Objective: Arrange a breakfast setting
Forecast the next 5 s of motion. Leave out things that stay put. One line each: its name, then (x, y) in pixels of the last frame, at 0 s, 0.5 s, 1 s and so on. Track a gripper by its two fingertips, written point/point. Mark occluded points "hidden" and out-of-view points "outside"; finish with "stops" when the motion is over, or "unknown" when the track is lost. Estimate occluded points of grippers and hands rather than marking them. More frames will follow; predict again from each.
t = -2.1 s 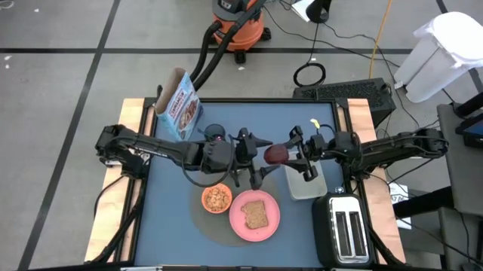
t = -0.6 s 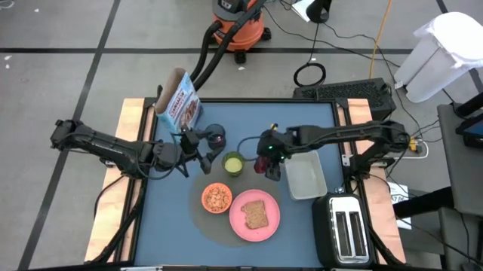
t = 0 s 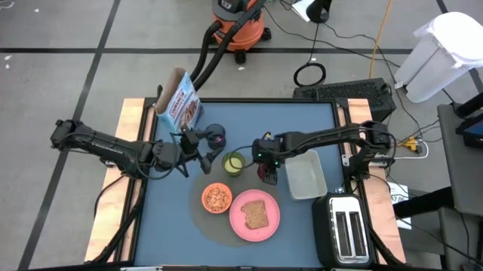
robot's right gripper: (264, 174)/(266, 164) (264, 174)/(266, 164) (263, 174)/(264, 164) (263, 175)/(264, 163) (261, 175)/(263, 163) (260, 175)/(262, 163) (259, 175)/(261, 162) (256, 174)/(258, 162) (256, 174)/(257, 162) (255, 174)/(256, 161) (253, 172)/(254, 159)

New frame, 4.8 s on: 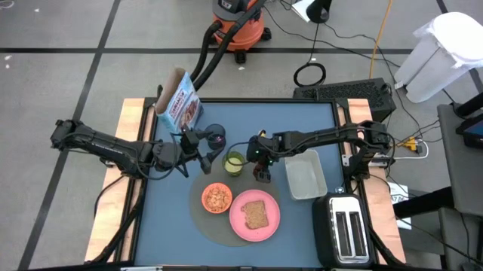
robot's left gripper: (214, 132)/(224, 148) (214, 132)/(224, 148) (214, 124)/(225, 136) (211, 134)/(222, 137) (195, 137)/(210, 138) (199, 134)/(215, 134) (201, 131)/(212, 130) (204, 131)/(209, 130) stops
robot's right gripper: (253, 172)/(254, 159) (253, 169)/(253, 156) (254, 158)/(255, 144) stops

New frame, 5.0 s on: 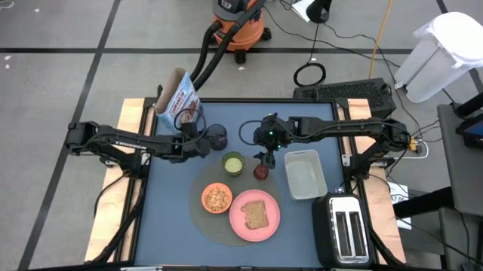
iridescent spoon with teal handle: (212, 139) (213, 135) (212, 123) (215, 108) (226, 107) (238, 116) (245, 122) (246, 123) (246, 124) (244, 129) (245, 135)
robot's left gripper: (207, 130)/(208, 130) (208, 127)/(209, 127) (205, 119)/(205, 119) (205, 103)/(205, 103) (209, 105)/(210, 105) (227, 116)/(227, 117) (232, 121)/(232, 121) (233, 125)/(233, 126) (234, 127)/(234, 127) (236, 128)/(237, 132) (241, 142)/(244, 148)
robot's right gripper: (254, 156)/(255, 143) (254, 156)/(255, 143) (255, 157)/(256, 144) (242, 153)/(245, 140) (236, 133)/(238, 121) (239, 128)/(240, 116) (242, 125)/(242, 112) (245, 122)/(244, 111) (245, 121)/(244, 119) (244, 123)/(244, 123) (243, 126)/(243, 126)

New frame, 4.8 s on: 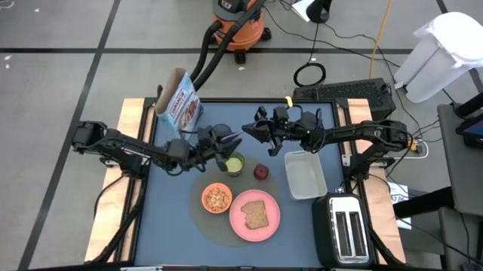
iridescent spoon with teal handle: (243, 132) (247, 139) (251, 146) (252, 153) (246, 155) (245, 156) (245, 156) (245, 155) (237, 154) (216, 158) (195, 161)
robot's left gripper: (239, 134)/(242, 140) (241, 151)/(244, 158) (241, 163)/(243, 169) (242, 164)/(244, 169) (243, 158)/(245, 163) (243, 159)/(245, 163) (244, 161)/(244, 161) (244, 161)/(244, 161) (241, 159)/(241, 159) (216, 153)/(216, 154) (193, 169)/(194, 169)
robot's right gripper: (244, 126)/(244, 126) (246, 127)/(246, 127) (249, 143)/(249, 143) (249, 150)/(249, 150) (243, 151)/(243, 151) (240, 152)/(240, 152) (240, 152)/(240, 152) (241, 153)/(240, 151) (242, 150)/(240, 144) (246, 153)/(243, 147) (246, 153)/(243, 147)

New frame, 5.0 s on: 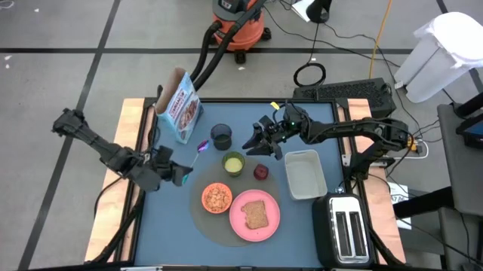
iridescent spoon with teal handle: (195, 161) (195, 176) (195, 186) (196, 189) (198, 189) (198, 190) (198, 190) (195, 192) stops
robot's left gripper: (193, 169)/(194, 169) (190, 183)/(190, 183) (193, 194)/(193, 194) (195, 196)/(195, 196) (196, 197)/(197, 197) (196, 198)/(197, 198) (195, 198)/(199, 198) (190, 199)/(194, 199) (188, 198)/(191, 199) (191, 184)/(193, 186) (190, 134)/(191, 139)
robot's right gripper: (246, 153)/(243, 147) (246, 153)/(243, 147) (246, 153)/(243, 147) (246, 153)/(243, 147) (246, 152)/(243, 147) (246, 153)/(243, 147) (246, 152)/(243, 147) (246, 152)/(243, 147) (246, 152)/(243, 147) (253, 146)/(248, 142) (268, 121)/(266, 119)

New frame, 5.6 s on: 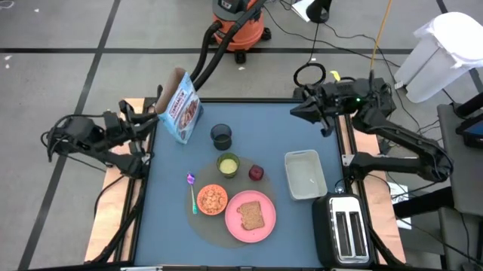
robot's left gripper: (161, 115)/(162, 120) (176, 130)/(177, 136) (169, 127)/(171, 132) (172, 127)/(175, 132) (181, 137)/(183, 141) (185, 142)/(186, 146) stops
robot's right gripper: (290, 110)/(290, 110) (303, 114)/(303, 114) (307, 118)/(307, 118) (305, 120)/(305, 120) (297, 125)/(297, 125) (283, 143)/(283, 143) (286, 150)/(286, 150) (296, 157)/(296, 157) (299, 159)/(299, 159) (303, 160)/(303, 160) (304, 161)/(304, 161)

